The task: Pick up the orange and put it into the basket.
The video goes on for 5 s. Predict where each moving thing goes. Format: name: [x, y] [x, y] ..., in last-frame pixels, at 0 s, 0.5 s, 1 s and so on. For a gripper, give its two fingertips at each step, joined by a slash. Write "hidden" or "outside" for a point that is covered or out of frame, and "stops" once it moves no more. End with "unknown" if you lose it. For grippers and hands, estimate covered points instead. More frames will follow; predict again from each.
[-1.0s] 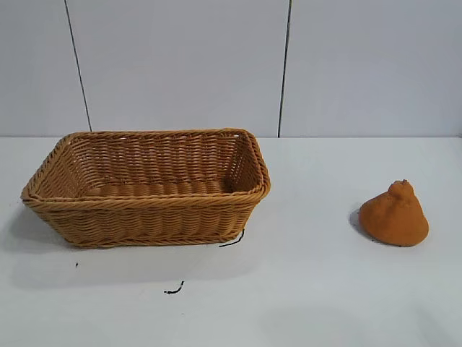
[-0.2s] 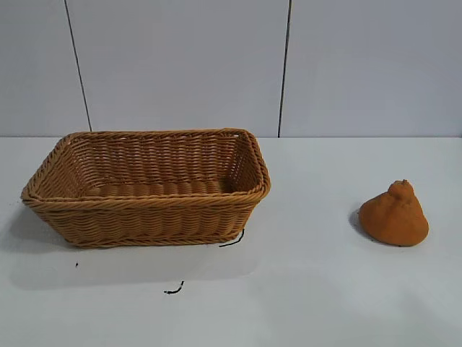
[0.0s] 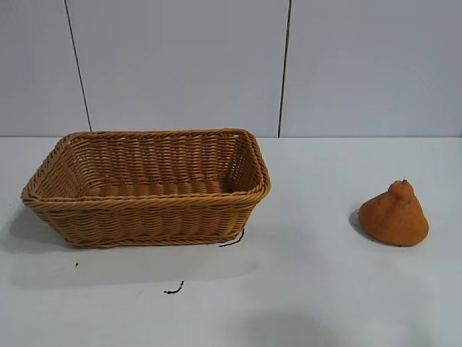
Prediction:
orange soft fruit toy: [394, 216] [394, 216] [394, 216] [395, 215] [398, 191] [383, 113] [324, 59] [211, 113] [167, 172] [167, 189] [167, 189]
black robot gripper: outside outside [393, 148]/[453, 153] [374, 205]/[432, 205] [385, 199]/[421, 188] [371, 121]/[406, 108] [312, 69]/[347, 52] [202, 125]/[233, 108] [150, 163]/[190, 150] [174, 132]/[235, 125] [292, 106]/[350, 104]

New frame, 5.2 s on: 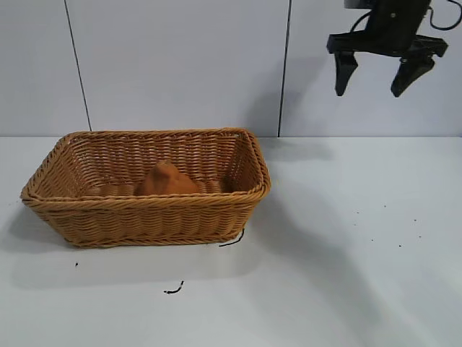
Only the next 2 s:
black robot gripper: [339, 95]/[396, 96] [384, 124]/[438, 126] [413, 159]/[461, 162] outside outside

